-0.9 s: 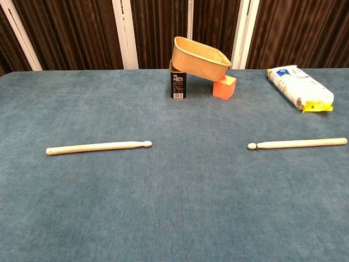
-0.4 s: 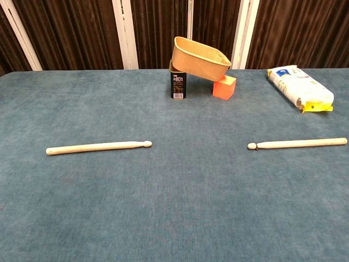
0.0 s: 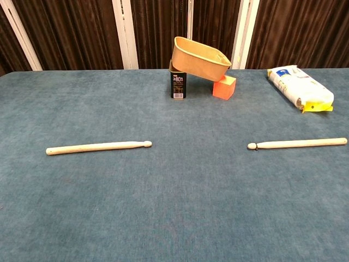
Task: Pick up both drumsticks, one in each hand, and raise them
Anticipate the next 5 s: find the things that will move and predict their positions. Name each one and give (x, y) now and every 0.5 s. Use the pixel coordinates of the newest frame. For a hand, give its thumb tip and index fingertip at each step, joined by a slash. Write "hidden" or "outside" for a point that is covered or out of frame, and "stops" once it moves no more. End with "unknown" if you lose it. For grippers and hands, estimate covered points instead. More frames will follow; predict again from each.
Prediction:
wooden drumstick with black band: (298, 144) (298, 144) (298, 144) (298, 144) (298, 144) (298, 144) (293, 139) (290, 118) (295, 106) (300, 101) (302, 99)
left robot hand: outside outside outside outside outside outside outside outside outside (38, 137)/(46, 120) (62, 148)/(69, 133)
right robot hand: outside outside outside (341, 139)/(334, 126) (336, 144)/(331, 134) (330, 147)/(328, 139) (324, 148)/(325, 140) (322, 130)/(324, 121) (326, 121)/(329, 112) (330, 116)/(334, 108) (332, 114)/(336, 106)

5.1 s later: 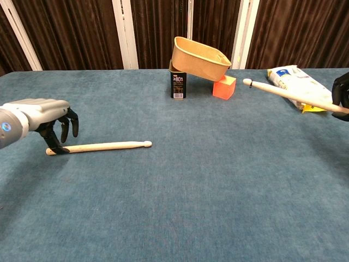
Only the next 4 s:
plain wooden drumstick: (99, 147) (99, 145) (106, 121) (122, 79) (162, 40) (188, 12) (190, 1) (192, 1) (194, 1)
wooden drumstick with black band: (303, 99) (306, 96) (307, 91) (308, 73) (308, 36) (319, 15) (321, 11) (314, 16) (308, 20)
left robot hand: (68, 151)/(75, 136) (71, 153)/(76, 142) (78, 128)/(79, 118) (89, 89)/(89, 77) (127, 61)/(127, 47) (161, 35)/(158, 19) (178, 19)/(174, 3) (179, 21)/(175, 5) (180, 22)/(176, 7)
right robot hand: (333, 114)/(336, 105) (335, 112)/(339, 103) (336, 109)/(341, 99) (333, 91)/(338, 82) (330, 59)/(337, 49) (330, 36)/(340, 23) (331, 32)/(341, 19) (328, 38)/(336, 25) (324, 44)/(332, 31)

